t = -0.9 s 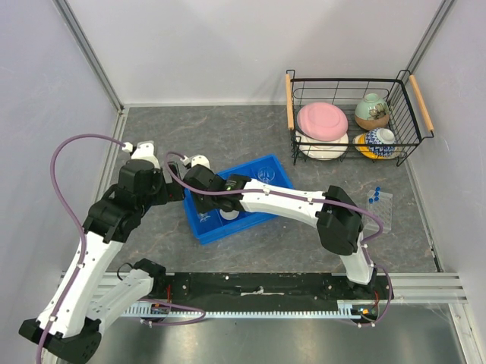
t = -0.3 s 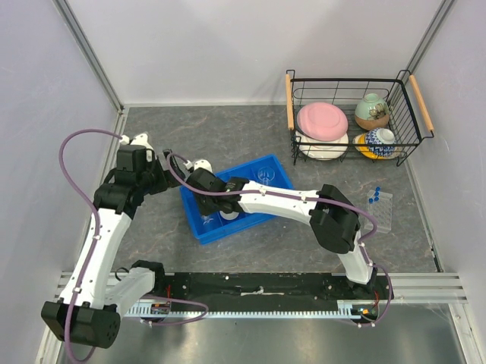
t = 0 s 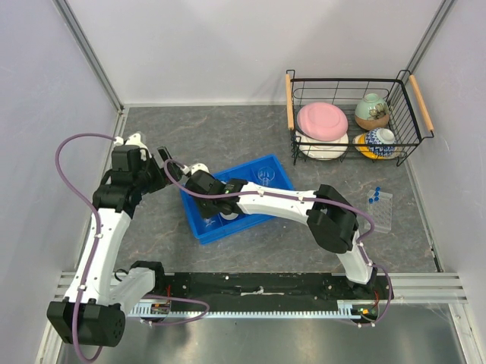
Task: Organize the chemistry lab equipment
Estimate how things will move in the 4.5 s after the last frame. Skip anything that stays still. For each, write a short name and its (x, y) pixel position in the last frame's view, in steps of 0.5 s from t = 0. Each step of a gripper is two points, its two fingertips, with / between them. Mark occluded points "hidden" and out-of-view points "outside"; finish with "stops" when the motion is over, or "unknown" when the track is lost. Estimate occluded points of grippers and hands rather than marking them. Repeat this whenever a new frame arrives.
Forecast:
robot's right gripper: (204, 212)/(204, 212) (207, 214)/(207, 214) (211, 218)/(211, 218) (211, 221)/(211, 221) (207, 222)/(213, 218) (212, 209)/(220, 203) (244, 184)/(258, 178) (309, 182)/(340, 182) (330, 170)/(363, 176) (350, 150)/(385, 161)

